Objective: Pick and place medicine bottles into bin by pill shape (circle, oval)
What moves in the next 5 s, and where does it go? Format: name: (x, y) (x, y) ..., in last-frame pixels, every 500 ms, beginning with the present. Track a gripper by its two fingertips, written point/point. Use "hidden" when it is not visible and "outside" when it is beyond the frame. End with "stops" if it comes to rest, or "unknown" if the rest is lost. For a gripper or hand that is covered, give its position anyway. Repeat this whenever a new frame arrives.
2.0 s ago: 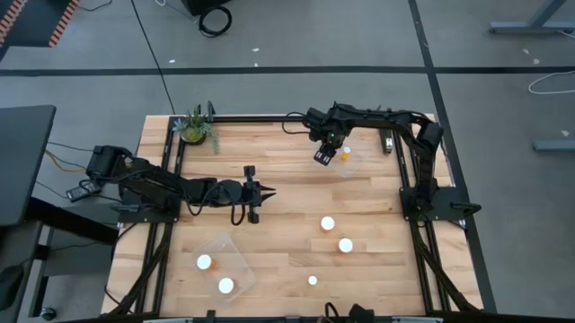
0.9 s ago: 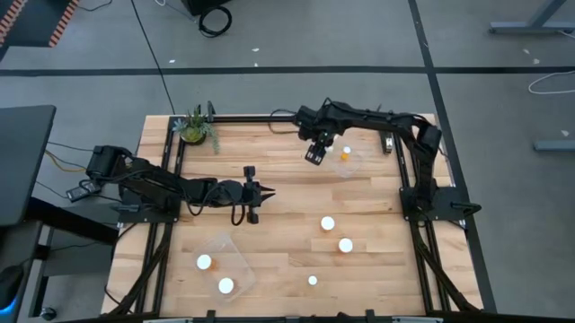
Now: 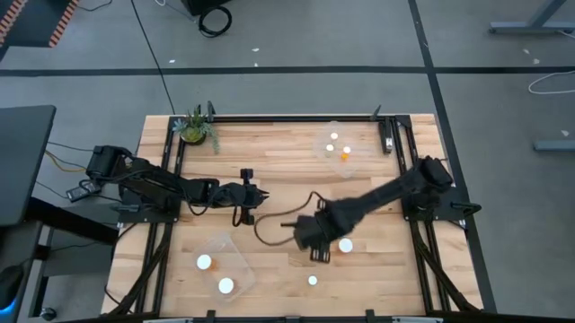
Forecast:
robot's right gripper: (316, 240)/(318, 228) (310, 271)/(311, 258) (305, 284)/(304, 271) (309, 287)/(307, 274) (313, 284)/(312, 274) (316, 266)/(315, 257) (319, 209)/(319, 201) (342, 158)/(345, 152) (351, 157)/(355, 152) stops

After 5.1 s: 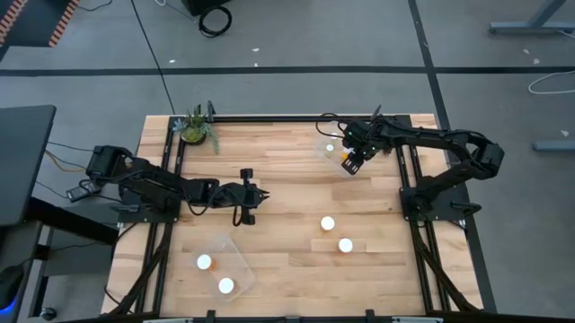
large amber pill bottle: (344, 246) (344, 246) (344, 246) (344, 246) (344, 246) (340, 249) (340, 253) (340, 255) (340, 255) (334, 257) (327, 260)
robot's left gripper: (269, 193)/(269, 196) (270, 193)/(270, 196) (279, 198)/(279, 203) stops
robot's right gripper: (350, 161)/(355, 156) (349, 158)/(354, 152) (349, 160)/(354, 153) (346, 180)/(350, 173) (342, 210)/(345, 203) (329, 222)/(331, 215) (327, 225)/(330, 218) (335, 216)/(337, 208) (342, 219)/(345, 212) (334, 225)/(337, 218) (326, 224)/(330, 217)

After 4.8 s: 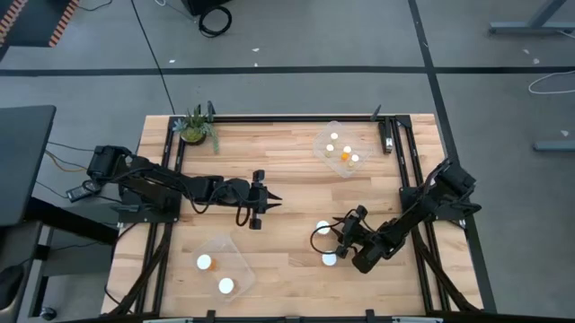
large amber pill bottle: (323, 229) (318, 231) (314, 231) (310, 232) (306, 232) (306, 232) (313, 237) (340, 243) (356, 244) (350, 251) (339, 259)
robot's left gripper: (282, 200)/(281, 204) (282, 200)/(281, 204) (282, 200)/(281, 204) (282, 200)/(281, 204) (285, 209)/(285, 214) (296, 214)/(295, 223) (301, 223)/(299, 242) (306, 223)/(304, 243) (303, 224)/(300, 242) (298, 231)/(294, 247) (291, 232)/(289, 246)
robot's right gripper: (329, 225)/(332, 218) (322, 224)/(326, 217) (315, 223)/(319, 216) (307, 221)/(310, 214) (320, 212)/(323, 204) (336, 190)/(339, 182) (338, 191)/(341, 182) (339, 196)/(341, 187) (360, 210)/(363, 203) (374, 238)/(377, 231) (340, 236)/(343, 229)

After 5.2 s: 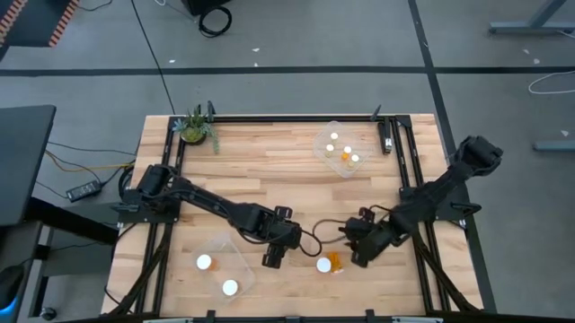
large amber pill bottle: (334, 262) (334, 263) (323, 264) (319, 266) stops
large amber pill bottle: (323, 265) (323, 265) (311, 267) (306, 268) (304, 269) (304, 269) (303, 269) (303, 269) (301, 267) (297, 261) (297, 261)
robot's left gripper: (290, 234)/(287, 248) (289, 238)/(286, 251) (274, 247)/(270, 259) (281, 253)/(277, 268) (292, 254)/(287, 275) (302, 257)/(297, 281) (308, 259)/(302, 283) (308, 259)/(303, 280) (306, 262)/(303, 276) (291, 261)/(289, 274) (289, 255)/(287, 268)
robot's right gripper: (345, 243)/(346, 236) (348, 265)/(349, 256) (327, 260)/(327, 252) (319, 251)/(320, 243) (330, 258)/(330, 250) stops

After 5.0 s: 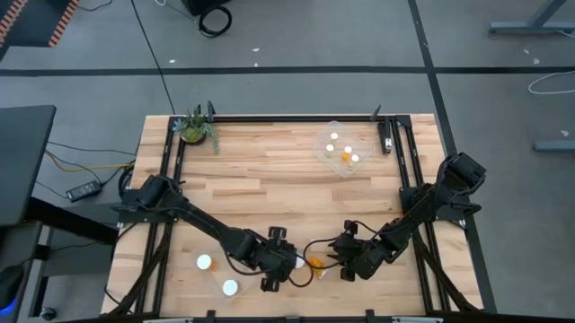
robot's left gripper: (289, 255)/(287, 268) (293, 247)/(291, 270) (298, 250)/(295, 273) (303, 250)/(301, 268) (302, 251)/(300, 266) (294, 251)/(292, 264) (285, 255)/(283, 269) (268, 255)/(265, 269) (252, 251)/(249, 266) (236, 258)/(233, 272) (227, 260)/(226, 275)

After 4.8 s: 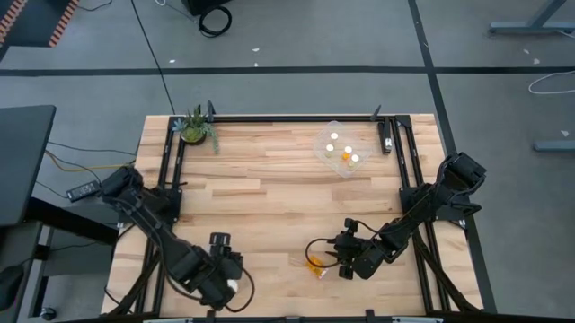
large amber pill bottle: (316, 267) (316, 267) (316, 267) (316, 267) (316, 267) (316, 267) (316, 267) (307, 258) (301, 254) stops
robot's left gripper: (230, 260)/(229, 275) (224, 254)/(224, 269) (222, 249)/(223, 264) (221, 244)/(223, 262) (239, 249)/(239, 269) (266, 253)/(265, 270) (281, 248)/(279, 263) (288, 251)/(285, 268) (296, 242)/(293, 259) (299, 245)/(297, 262) (298, 248)/(296, 262)
robot's right gripper: (326, 251)/(327, 243) (325, 252)/(326, 243) (325, 251)/(326, 243) (325, 251)/(326, 243) (328, 257)/(329, 249) (334, 266)/(334, 258) (333, 271)/(332, 262) (319, 262)/(319, 253) (310, 250)/(311, 242) stops

